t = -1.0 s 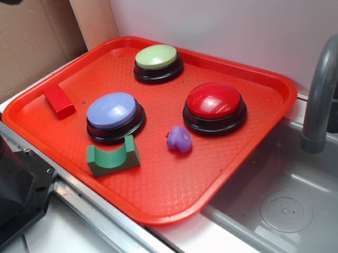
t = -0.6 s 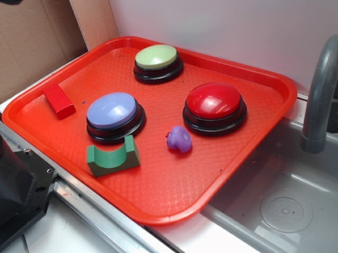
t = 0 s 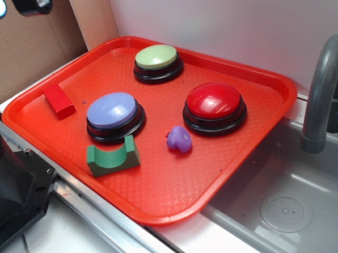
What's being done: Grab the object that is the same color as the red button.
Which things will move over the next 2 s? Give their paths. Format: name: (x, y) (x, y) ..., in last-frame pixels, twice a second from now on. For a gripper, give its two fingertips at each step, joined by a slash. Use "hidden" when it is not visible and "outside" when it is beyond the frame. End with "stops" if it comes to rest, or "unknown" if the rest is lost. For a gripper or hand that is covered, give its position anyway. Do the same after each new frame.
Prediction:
robot's right gripper: (5, 20)/(42, 15) (17, 53)/(57, 38) (34, 81)/(69, 65) (41, 102)/(74, 86) (49, 107)/(77, 91)

